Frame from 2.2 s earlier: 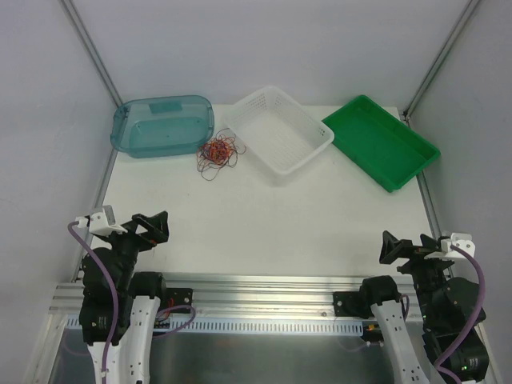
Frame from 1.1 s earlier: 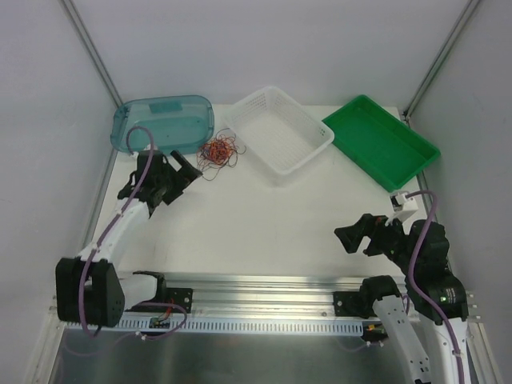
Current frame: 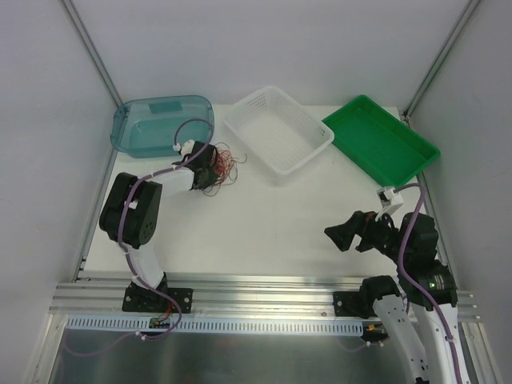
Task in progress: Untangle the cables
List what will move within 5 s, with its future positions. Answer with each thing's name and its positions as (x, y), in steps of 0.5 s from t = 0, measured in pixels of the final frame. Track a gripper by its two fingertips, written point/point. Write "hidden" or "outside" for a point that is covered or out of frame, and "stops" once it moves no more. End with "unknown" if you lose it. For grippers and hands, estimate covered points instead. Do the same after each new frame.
tangled bundle of red and dark cables: (220, 167) (260, 240) (260, 245) (259, 243) (265, 226) (268, 216) (249, 236) (244, 236) (258, 222) (295, 202) (322, 219)
long dark purple cable: (218, 169) (258, 242) (258, 246) (256, 245) (258, 229) (256, 217) (239, 234) (234, 234) (223, 223) (206, 210) (205, 225)
short dark purple cable: (220, 167) (260, 241) (260, 246) (259, 244) (265, 228) (269, 218) (252, 238) (248, 238) (262, 225) (295, 205) (314, 222)
thin dark brown cable: (222, 168) (261, 242) (261, 247) (260, 245) (265, 229) (267, 217) (248, 235) (243, 235) (249, 222) (256, 205) (244, 223)
thin red-orange cable: (220, 166) (260, 238) (260, 243) (259, 240) (264, 223) (265, 213) (247, 233) (242, 232) (254, 219) (289, 201) (318, 218)
robot's left gripper: (212, 181)/(213, 181) (242, 238)/(244, 238) (227, 239)/(246, 238) (242, 248)/(250, 248) (230, 214)/(231, 214) (210, 204)/(211, 204) (199, 235)/(200, 235) (201, 232)/(202, 232) (194, 218)/(195, 217) (156, 199)/(157, 198) (175, 216)/(177, 215)
robot's right gripper: (326, 229)/(347, 225) (306, 241)/(327, 237) (280, 242)/(299, 236) (272, 245)/(277, 243) (310, 201)/(310, 201) (340, 192)/(340, 192) (297, 228)/(319, 223) (245, 240)/(265, 232) (269, 228)/(269, 228) (354, 178)/(354, 178) (335, 199)/(356, 196)

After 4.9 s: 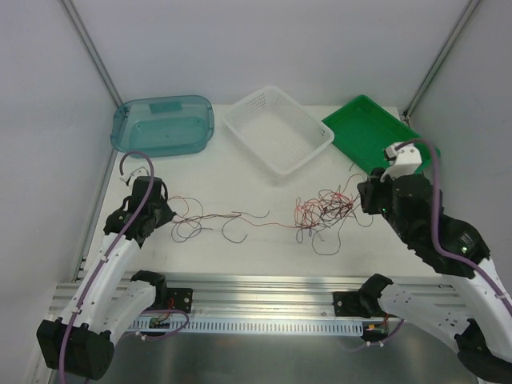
tangled bundle of red and dark cables: (326, 213) (312, 237) (308, 244) stops
long dark purple cable: (204, 224) (208, 228) (210, 229) (214, 226) (249, 204) (248, 216) (250, 210) (255, 196) (245, 193) (211, 193) (195, 184)
short dark purple cable: (320, 217) (297, 238) (290, 244) stops
thin dark brown cable: (244, 222) (243, 225) (242, 226) (244, 223) (254, 206) (255, 212) (258, 207) (280, 195) (317, 199) (271, 206) (257, 214)
thin red-orange cable: (320, 213) (311, 233) (308, 239) (308, 239) (305, 238) (305, 237) (305, 236) (305, 234) (305, 231) (302, 231) (302, 235)
robot's left gripper: (167, 213)/(168, 213) (182, 219)/(204, 211) (179, 231)/(201, 220) (178, 229)/(200, 219) (190, 225)/(210, 217) (220, 223)/(236, 225) (234, 224)/(246, 227) (213, 206)/(213, 206) (173, 197)/(173, 197) (163, 180)/(163, 180) (144, 152)/(144, 152)
robot's right gripper: (360, 184)/(362, 184) (282, 231)/(303, 216) (237, 230)/(248, 208) (239, 215)/(239, 215) (257, 191)/(257, 191) (263, 197)/(263, 197) (262, 193)/(262, 193) (310, 185)/(310, 185) (340, 192)/(342, 191) (306, 220)/(328, 214) (271, 222)/(294, 215)

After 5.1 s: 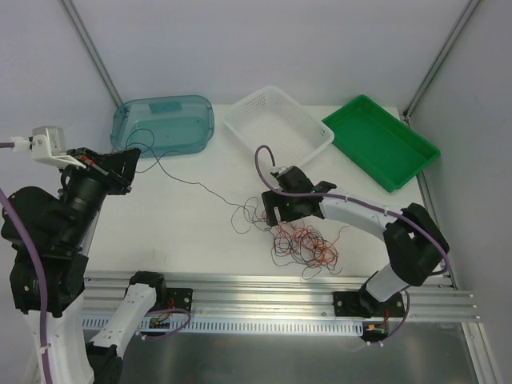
tangled bundle of red and dark cables: (306, 244) (313, 240) (328, 237) stops
long dark purple cable: (192, 182) (160, 174) (123, 168) (139, 175) (196, 199) (200, 210) (199, 212) (199, 213) (196, 214) (197, 185) (188, 117)
short dark purple cable: (289, 244) (292, 240) (298, 233) (308, 225) stops
thin dark brown cable: (254, 216) (290, 211) (341, 200) stops
thin red-orange cable: (302, 236) (309, 229) (327, 222) stops
robot's left gripper: (137, 146)/(138, 146) (102, 131)/(103, 131) (59, 134)/(60, 133) (139, 152)/(140, 152) (172, 197)/(173, 197) (183, 207)/(199, 198) (187, 221)/(210, 209) (187, 218)/(209, 206) (196, 216)/(197, 216) (196, 181)/(197, 181) (172, 75)/(173, 74)
robot's right gripper: (268, 222)/(290, 216) (307, 220)/(307, 220) (366, 217)/(366, 217) (328, 215)/(336, 217) (292, 228)/(311, 224) (287, 231)/(306, 226) (284, 231)/(304, 225) (282, 237)/(305, 230) (282, 238)/(304, 229) (285, 239)/(307, 230) (288, 239)/(310, 229)

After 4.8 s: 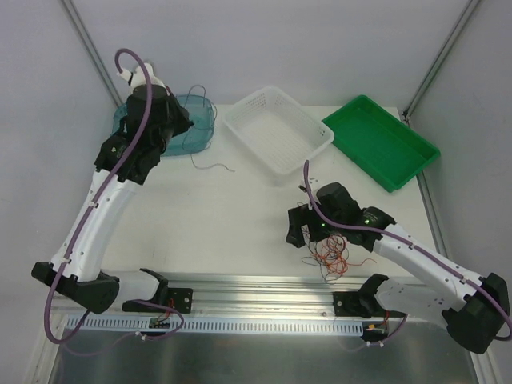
tangled bundle of red and dark cables: (330, 238) (330, 238) (330, 238) (330, 238) (330, 238) (319, 246) (283, 251) (291, 253) (298, 253) (298, 253) (306, 245)
long dark purple cable: (200, 130) (163, 88) (162, 90) (167, 137) stops
short dark purple cable: (308, 225) (308, 225) (308, 225) (308, 225) (308, 225) (304, 226) (274, 229) (277, 226) (281, 225) (281, 225) (267, 214)
thin dark brown cable: (339, 200) (339, 200) (339, 200) (339, 200) (336, 200) (331, 208) (309, 224) (304, 226) (304, 226) (304, 226) (310, 216)
thin red-orange cable: (330, 222) (330, 222) (330, 222) (330, 222) (330, 222) (321, 234) (284, 239) (293, 240) (300, 240) (300, 240) (304, 228)
robot's left gripper: (186, 112)/(186, 112) (154, 48)/(155, 47) (153, 69)/(154, 69) (151, 120)/(171, 117) (177, 136)/(205, 130) (225, 215)/(251, 217) (216, 229)/(240, 226) (225, 224)/(249, 221) (257, 228)/(273, 227) (269, 231)/(280, 228) (263, 228)/(264, 228)
robot's right gripper: (287, 239)/(309, 230) (287, 238)/(310, 228) (283, 238)/(306, 228) (284, 237)/(308, 227) (326, 219)/(352, 222) (318, 236)/(339, 240) (273, 243)/(273, 243) (301, 250)/(302, 250) (306, 250)/(307, 249) (306, 249)/(307, 249) (309, 246)/(309, 246)

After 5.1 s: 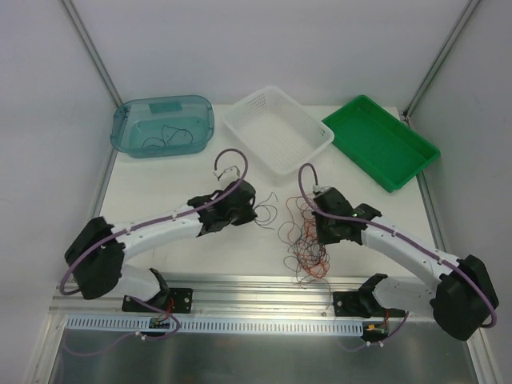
tangled bundle of red and dark cables: (309, 243) (324, 234) (326, 235) (326, 235) (326, 235) (319, 236) (272, 242) (247, 239) (246, 238) stops
short dark purple cable: (263, 211) (216, 190) (197, 162) (185, 131) stops
thin dark brown cable: (311, 213) (328, 199) (330, 198) (330, 198) (330, 198) (327, 199) (311, 211) (301, 216) (298, 216) (300, 216) (329, 179)
thin red-orange cable: (305, 225) (316, 213) (317, 213) (317, 213) (317, 213) (313, 215) (279, 228) (253, 220) (252, 217) stops
robot's left gripper: (253, 213)/(254, 213) (192, 188)/(193, 188) (194, 180)/(194, 179) (169, 121)/(175, 118) (154, 136)/(179, 123) (192, 217)/(216, 215) (190, 218)/(214, 219) (196, 219)/(220, 219) (225, 219)/(250, 220) (234, 224)/(252, 224) (238, 223)/(239, 223)
robot's right gripper: (319, 240)/(319, 240) (331, 228)/(341, 230) (314, 228)/(340, 226) (313, 231)/(337, 227) (316, 231)/(342, 228) (318, 237)/(341, 237) (261, 230)/(263, 230) (262, 221)/(281, 213) (314, 217)/(333, 217) (313, 219)/(317, 219) (350, 174)/(350, 174)

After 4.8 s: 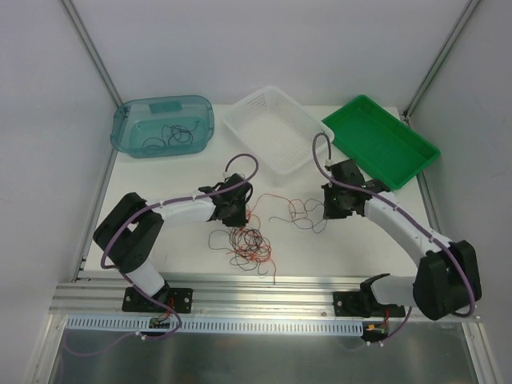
tangled bundle of red and dark cables: (248, 242) (237, 237) (232, 234) (232, 234) (232, 234) (232, 234) (233, 234) (234, 235) (232, 236) (226, 235) (214, 230)
thin dark brown cable: (302, 215) (358, 141) (393, 128) (408, 135) (378, 146) stops
thin red-orange cable: (258, 216) (248, 214) (245, 217) (244, 217) (244, 217) (244, 217) (244, 217) (244, 217) (255, 210) (310, 201) (398, 191)
robot's left gripper: (242, 225)/(244, 225) (219, 222)/(220, 222) (209, 224)/(217, 221) (203, 201)/(227, 198) (195, 216)/(221, 215) (200, 228)/(225, 222) (208, 237)/(231, 229) (212, 237)/(229, 229) (217, 237)/(219, 236) (210, 237)/(210, 236) (193, 229)/(194, 229)
robot's right gripper: (325, 216)/(325, 216) (393, 143)/(393, 143) (418, 130)/(418, 130) (413, 127)/(413, 127) (389, 134)/(404, 141) (323, 143)/(348, 145) (256, 207)/(279, 203) (245, 219)/(262, 218) (274, 208)/(274, 208) (383, 143)/(383, 143) (423, 127)/(423, 127)

